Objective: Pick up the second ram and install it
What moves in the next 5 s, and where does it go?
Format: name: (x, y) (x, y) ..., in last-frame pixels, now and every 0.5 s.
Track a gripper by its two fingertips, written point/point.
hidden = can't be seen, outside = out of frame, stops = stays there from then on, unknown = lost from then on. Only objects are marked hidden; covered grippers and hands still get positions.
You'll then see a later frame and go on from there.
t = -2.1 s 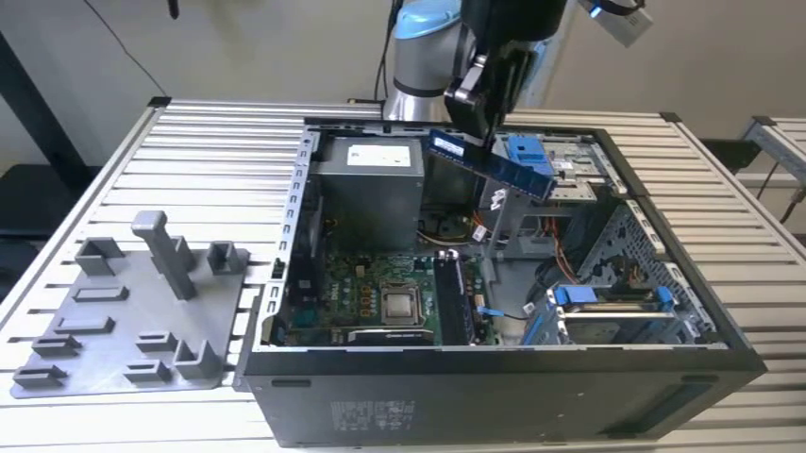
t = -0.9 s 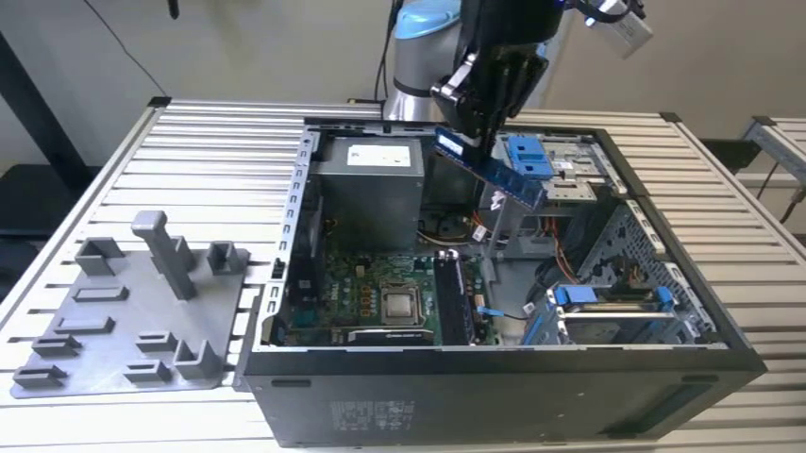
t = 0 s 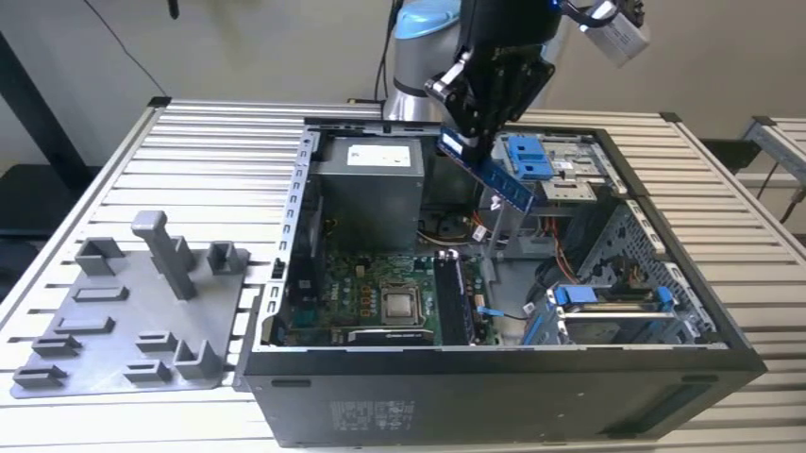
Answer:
blue RAM stick: (486, 169) (484, 171) (483, 172) (481, 174) (480, 176) (479, 178) (477, 180) (476, 182) stops

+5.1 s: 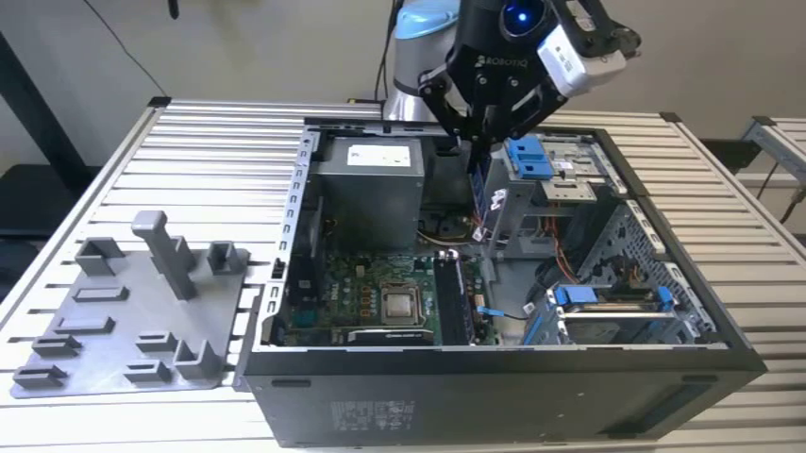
blue RAM stick: (477, 187) (479, 190) (481, 193) (482, 195) (484, 198) (485, 200) (485, 202) (484, 205) (484, 206) stops
gripper: (478, 168)/(474, 167) (479, 169)/(474, 169) (486, 171)/(482, 171) (486, 175)/(482, 175) (485, 177)/(481, 177) (484, 180)/(480, 179) (484, 182)/(480, 181) (483, 183)/(479, 183) stops

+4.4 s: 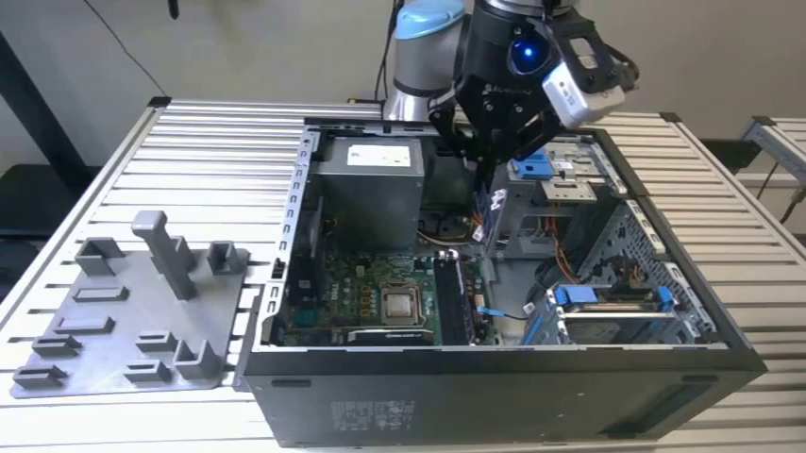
blue RAM stick: (484, 208) (483, 210) (482, 213) (481, 216) (480, 219) (479, 224) (477, 227) (476, 230) (476, 233) stops
gripper: (483, 186)/(479, 186) (482, 188)/(478, 188) (481, 192)/(477, 191) (480, 195)/(476, 195) (479, 199)/(475, 199) (478, 202)/(474, 202) (477, 205)/(473, 205) (477, 207)/(473, 207) stops

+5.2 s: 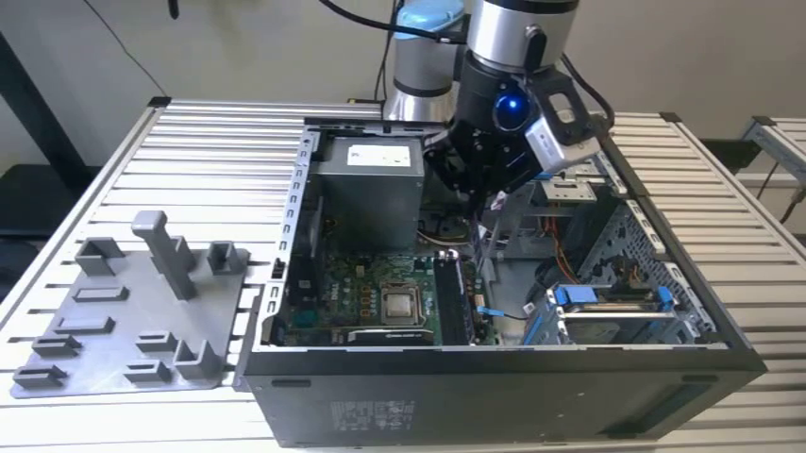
blue RAM stick: (475, 238) (474, 241) (473, 245) (472, 248) (471, 252) (470, 256) (468, 261) (466, 265) (463, 270) (462, 275) (461, 281)
gripper: (475, 214)/(471, 214) (474, 217)/(470, 217) (473, 221)/(469, 221) (472, 225)/(468, 225) (471, 228)/(467, 228) (470, 233)/(466, 233) (469, 239)/(465, 239) (468, 242)/(465, 242) (464, 247)/(460, 247) (462, 256)/(459, 256) (461, 264)/(458, 264)

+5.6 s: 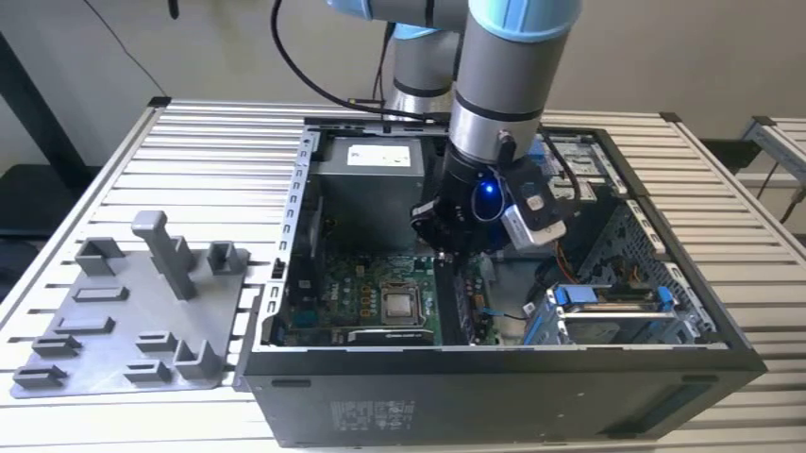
blue RAM stick: (460, 288) (458, 292) (456, 296) (454, 299) (453, 301) stops
gripper: (459, 270)/(456, 270) (457, 275)/(454, 275) (455, 279)/(452, 279) (454, 280)/(451, 280) stops

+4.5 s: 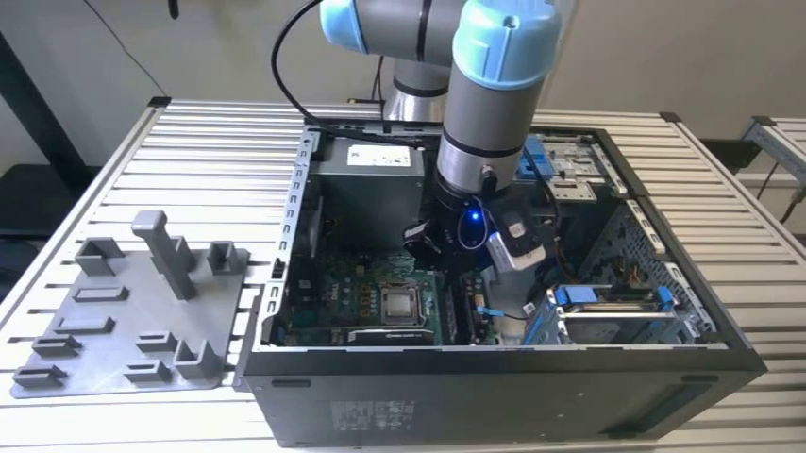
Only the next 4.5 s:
gripper: (451, 285)/(448, 285) (451, 285)/(448, 285) (451, 285)/(448, 285) (450, 286)/(447, 286) (450, 286)/(447, 286) (449, 286)/(446, 286) (453, 282)/(444, 282) (456, 272)/(447, 272) (455, 269)/(448, 269) (452, 267)/(452, 267)

